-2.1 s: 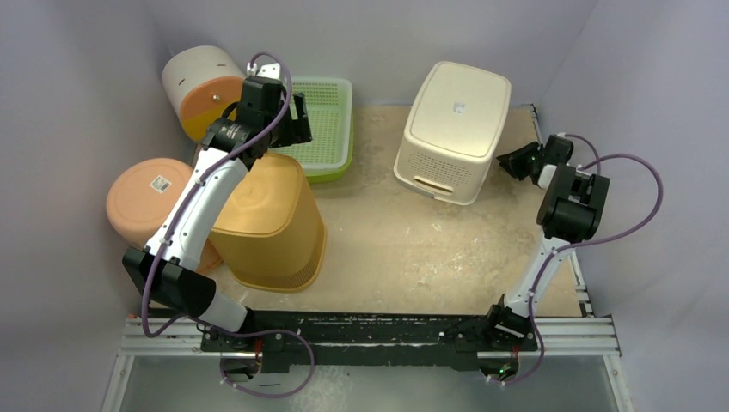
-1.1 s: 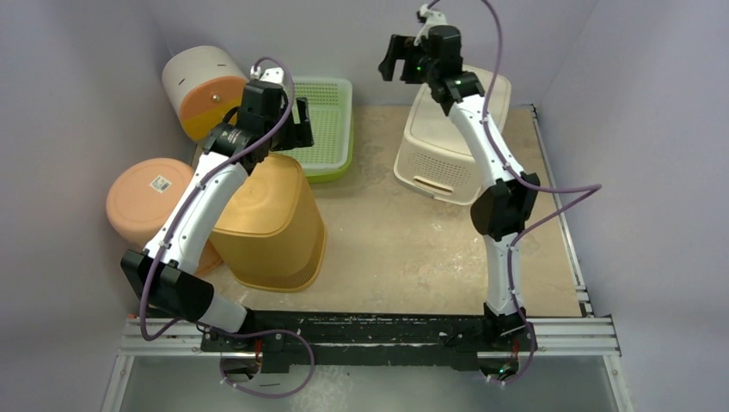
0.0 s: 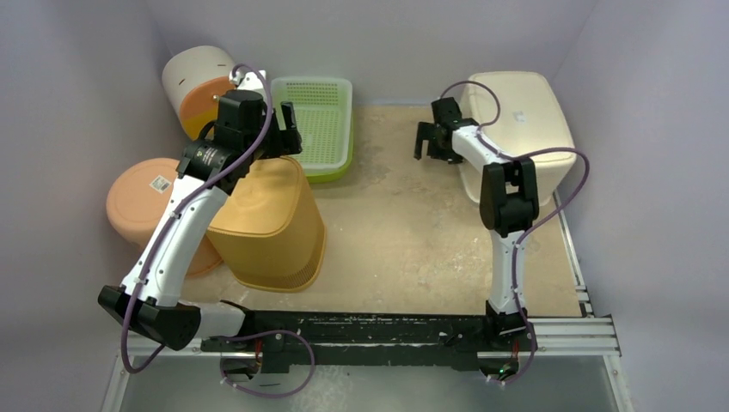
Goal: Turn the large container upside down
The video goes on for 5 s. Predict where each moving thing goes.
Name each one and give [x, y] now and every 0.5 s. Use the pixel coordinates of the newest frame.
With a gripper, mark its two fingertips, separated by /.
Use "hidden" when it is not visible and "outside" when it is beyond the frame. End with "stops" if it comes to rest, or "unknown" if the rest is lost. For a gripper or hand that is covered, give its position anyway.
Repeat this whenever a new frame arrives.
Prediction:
large cream basket: [516, 137] [536, 137] stops
white perforated basket: [311, 125] [311, 125] [311, 125] [311, 125] [311, 125] [310, 125] [320, 126] [350, 124] [395, 117] [425, 127] [443, 155]
green plastic tub: [311, 133] [311, 133] [311, 133] [311, 133] [311, 133] [309, 133] [320, 138] [339, 144] [348, 145] stops
robot's left gripper: [267, 141]/[300, 138] [266, 144]/[299, 141] [267, 139]/[300, 135] [259, 126]/[293, 121] [259, 125]/[293, 121] [257, 127]/[292, 122] [254, 130]/[289, 126] [253, 134]/[287, 129] [246, 137]/[281, 132] [247, 137]/[282, 132] [253, 138]/[287, 134]
robot's right gripper: [420, 157]/[448, 161] [436, 137]/[466, 139] [384, 99]/[407, 97] [342, 133]/[358, 131] [341, 133]/[356, 132] [342, 139]/[350, 138] [357, 136]/[359, 136] [390, 118]/[392, 118] [420, 88]/[422, 88] [453, 88]/[455, 87] [465, 124]/[467, 124]

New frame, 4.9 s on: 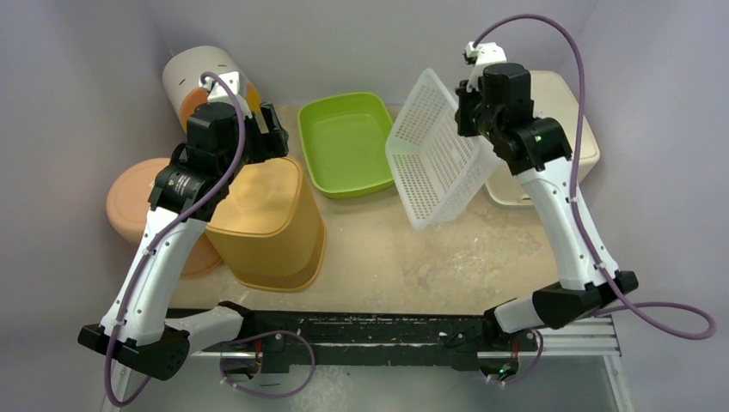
white perforated basket: [441, 150] [451, 178] [481, 188] [483, 207] [463, 197] [447, 187] [439, 182] [450, 192] [454, 195] [437, 184] [412, 171]
robot's right gripper: [461, 114]/[463, 113] [485, 148]/[488, 148] [516, 156]/[518, 157] [502, 165]/[505, 165] [447, 164]/[449, 164] [442, 166]/[445, 166] [438, 170]/[465, 163] [428, 168]/[454, 163] [400, 211]/[420, 206] [412, 219]/[415, 218] [402, 157]/[406, 157]

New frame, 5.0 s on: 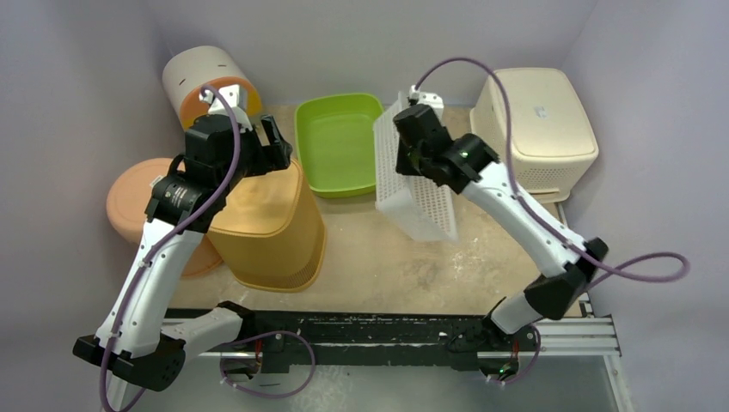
white perforated basket: [413, 171] [392, 179] [391, 188] [400, 210] [404, 222] [402, 228] [399, 254] stops
robot's right gripper: [402, 161]/[406, 161] [400, 172]/[403, 173] [404, 187]/[405, 189] [435, 218]/[435, 221] [446, 234]/[446, 237] [454, 243]/[455, 251] [457, 250]/[464, 272] [431, 193]/[453, 212] [408, 134]/[430, 144] [381, 147]/[404, 151] [393, 154]/[406, 156]

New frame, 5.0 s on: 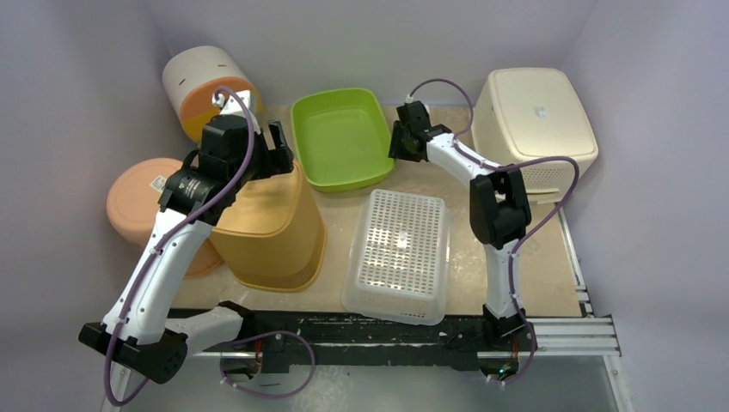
green plastic tub: [342, 139] [347, 135] [370, 109] [422, 94] [477, 88] [464, 100] [424, 109] [409, 119] [410, 133] [410, 140] [410, 142]
robot's left gripper: [258, 158]/[292, 154] [258, 156]/[291, 151] [258, 156]/[291, 151] [254, 155]/[288, 150] [255, 156]/[289, 151] [253, 157]/[287, 152] [251, 159]/[285, 154] [251, 161]/[285, 156] [253, 161]/[287, 157] [253, 155]/[288, 152] [258, 133]/[293, 130]
robot's right gripper: [394, 154]/[406, 156] [398, 155]/[398, 155] [422, 124]/[423, 124] [473, 98]/[474, 98] [506, 100]/[506, 100] [471, 95]/[471, 95] [434, 107]/[435, 107] [385, 131]/[389, 126] [377, 159]/[388, 148] [358, 151]/[384, 132] [393, 101]/[424, 93]

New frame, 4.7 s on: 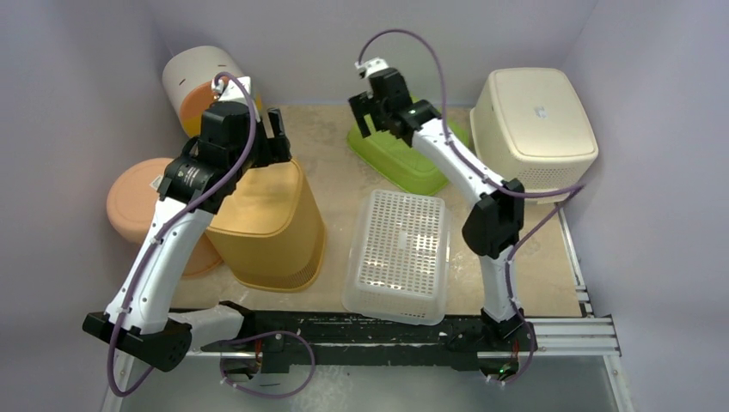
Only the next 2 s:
robot's left gripper: [253, 146]/[288, 142] [264, 129]/[298, 127] [276, 123]/[309, 121] stops
robot's right gripper: [368, 123]/[398, 110] [387, 104]/[416, 96] [394, 111]/[423, 107] [401, 110]/[431, 111] [405, 110]/[435, 113]

